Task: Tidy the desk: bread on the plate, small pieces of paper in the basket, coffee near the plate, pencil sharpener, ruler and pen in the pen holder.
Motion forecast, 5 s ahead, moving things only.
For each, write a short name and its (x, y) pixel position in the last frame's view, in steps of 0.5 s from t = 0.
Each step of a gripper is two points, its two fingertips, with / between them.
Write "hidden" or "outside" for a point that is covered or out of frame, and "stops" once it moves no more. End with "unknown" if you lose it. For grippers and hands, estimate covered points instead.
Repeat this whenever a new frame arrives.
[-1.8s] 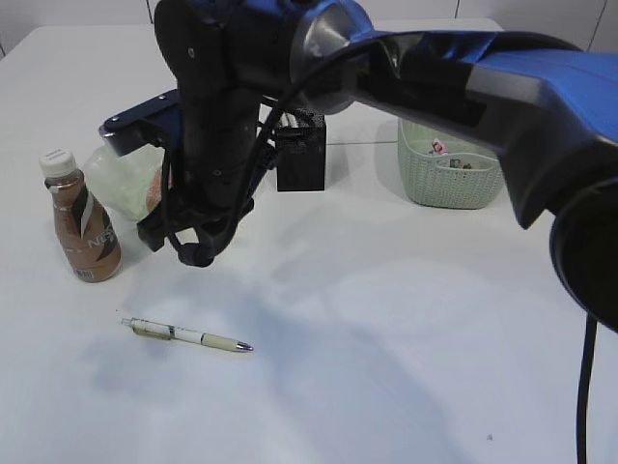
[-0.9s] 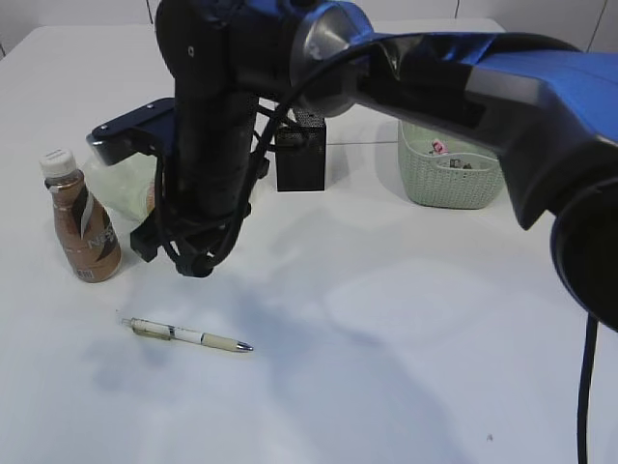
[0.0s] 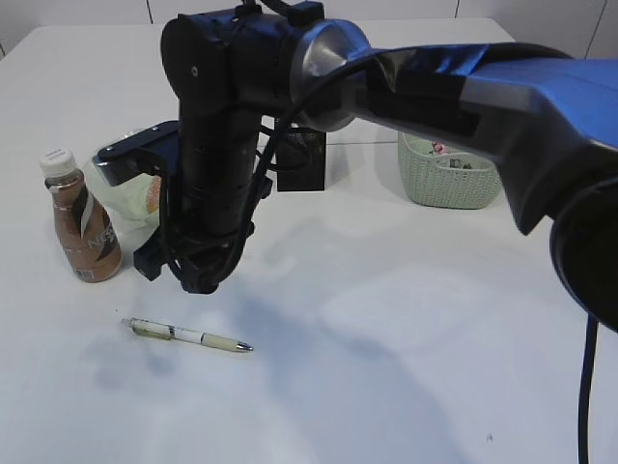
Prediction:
cream ballpoint pen: (187, 334) (187, 334) (187, 334) (187, 334) (187, 334) (185, 334) (184, 334) (184, 334) (184, 334) (187, 325) (190, 316)
robot's right gripper: (190, 282)/(208, 268) (189, 282)/(207, 268) (161, 305)/(183, 280) (171, 337)/(190, 310) (174, 355)/(192, 329) (167, 336)/(184, 310) (173, 334)/(190, 307) (179, 345)/(194, 319) (186, 346)/(195, 330) (188, 342)/(193, 334) (189, 334)/(196, 327)

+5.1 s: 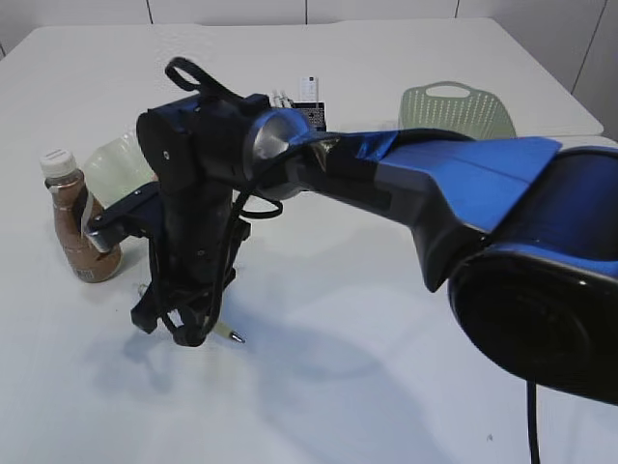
cream ballpoint pen: (191, 314) (191, 247) (199, 165) (214, 105) (219, 80) (254, 37) (286, 12) (295, 31) (309, 37) (301, 55) (301, 72)
robot's right gripper: (187, 320)/(194, 313) (175, 260)/(184, 253) (200, 166)/(210, 161) (218, 111)/(227, 105) (232, 90)/(241, 85) (253, 63)/(261, 58) (282, 24)/(290, 21) (305, 33)/(313, 31) (308, 25)/(317, 24) (301, 63)/(308, 62) (299, 91)/(306, 91)

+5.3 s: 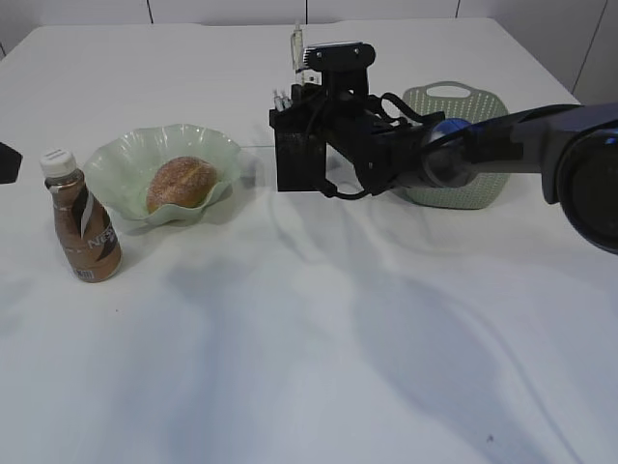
cream ballpoint pen: (300, 82) (297, 82) (292, 106) (288, 130) (289, 133) stops
robot's left gripper: outside outside outside outside outside/(2, 150) outside outside outside stops
robot's right gripper: (299, 94)/(306, 93) (296, 96)/(304, 94) (295, 97)/(304, 95) (292, 98)/(307, 95) (291, 86)/(308, 83) (297, 44)/(315, 40) outside outside outside outside outside

